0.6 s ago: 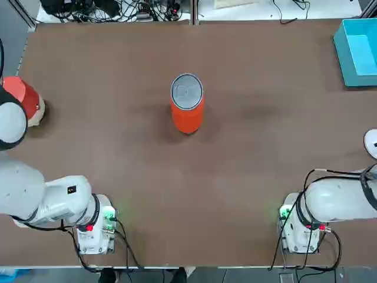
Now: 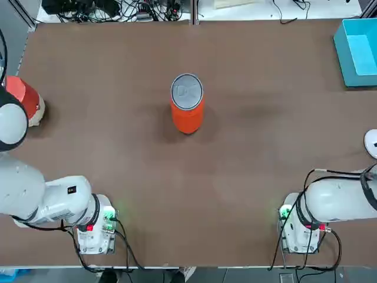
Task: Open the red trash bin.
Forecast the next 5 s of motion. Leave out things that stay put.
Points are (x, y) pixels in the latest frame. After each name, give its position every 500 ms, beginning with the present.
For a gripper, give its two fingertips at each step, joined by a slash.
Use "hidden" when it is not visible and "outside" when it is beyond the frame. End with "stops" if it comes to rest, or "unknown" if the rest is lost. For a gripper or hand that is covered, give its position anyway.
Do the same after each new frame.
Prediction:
left gripper: outside outside (125, 35)/(126, 35) (144, 53)/(146, 53) (163, 71)/(165, 71) (169, 86)/(172, 86) stops
right gripper: outside outside (283, 17)/(284, 18) (258, 36)/(260, 37) (233, 55)/(235, 56) (219, 67)/(221, 67) (215, 73)/(216, 73) (206, 81)/(208, 81) (199, 92)/(201, 92) (196, 94)/(197, 94) (194, 96)/(196, 97)

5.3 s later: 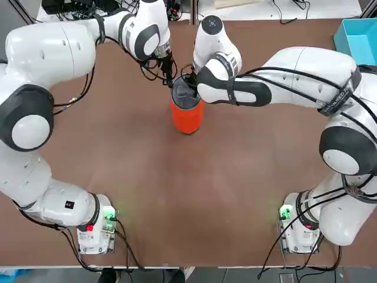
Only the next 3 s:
grey swing lid of red trash bin: (187, 92) (186, 90) (184, 88) (182, 86) stops
left gripper: (170, 88)/(172, 88) (170, 88)/(172, 88) (158, 72)/(161, 71) (147, 55)/(149, 55) (123, 38)/(125, 37) (104, 27)/(106, 26) outside
right gripper: (194, 97)/(196, 98) (199, 84)/(201, 85) (233, 52)/(235, 53) (267, 20)/(269, 21) outside outside outside

